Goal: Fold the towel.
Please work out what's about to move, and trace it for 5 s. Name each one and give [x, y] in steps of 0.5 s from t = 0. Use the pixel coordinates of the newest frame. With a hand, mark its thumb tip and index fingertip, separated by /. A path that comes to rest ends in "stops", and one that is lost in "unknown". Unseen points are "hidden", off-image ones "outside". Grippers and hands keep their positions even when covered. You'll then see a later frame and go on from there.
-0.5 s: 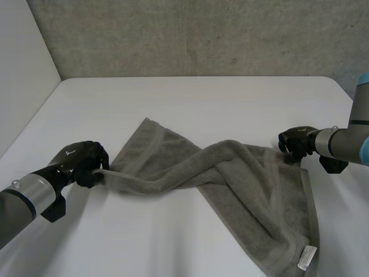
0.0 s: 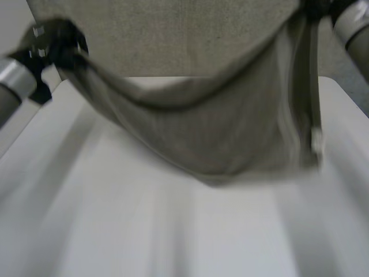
gray towel: [216, 115] [202, 114] [187, 113] [182, 115] [182, 118] [182, 122] [190, 130] [197, 146] [192, 135] [193, 140] [197, 141]
left black robot hand: [84, 63]/[87, 54] [68, 56]/[73, 47] [52, 49]/[60, 40] [54, 63]/[61, 54] [67, 90]/[74, 82] [81, 116]/[86, 109] [76, 122]/[81, 116] [80, 123]/[85, 115] [90, 115]/[92, 99] [94, 128]/[94, 93] [90, 138]/[91, 102]
right black robot hand: [309, 17]/[303, 8] [318, 32]/[311, 22] [328, 46]/[319, 36] [322, 69]/[312, 58] [305, 97]/[296, 86] [289, 124]/[280, 114] [314, 130]/[306, 121] [324, 126]/[318, 118] [296, 113]/[288, 93] [293, 118]/[284, 79] [300, 130]/[292, 100]

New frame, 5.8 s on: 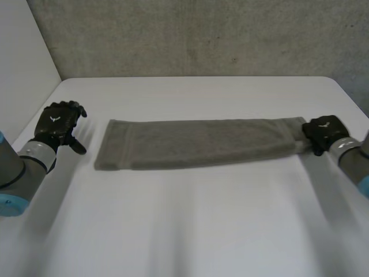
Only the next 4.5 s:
gray towel: [202, 143] [187, 147] [175, 150] [186, 154] [209, 168] [196, 171] [193, 175] [189, 174] [186, 173] [183, 173]
left black robot hand: [84, 152]/[85, 116] [99, 148]/[101, 111] [115, 147]/[118, 110] [129, 160]/[135, 121] [130, 142]/[134, 101] [136, 129]/[139, 86] [140, 142]/[144, 100] [140, 156]/[147, 116] [141, 171]/[149, 132] [141, 180]/[150, 142]
right black robot hand: [311, 148]/[304, 134] [261, 153]/[248, 129] [223, 160]/[205, 130] [240, 178]/[228, 158] [228, 194]/[216, 178] [180, 191]/[163, 166] [205, 185]/[182, 148] [206, 188]/[187, 148] [207, 191]/[193, 147] [207, 193]/[196, 147]

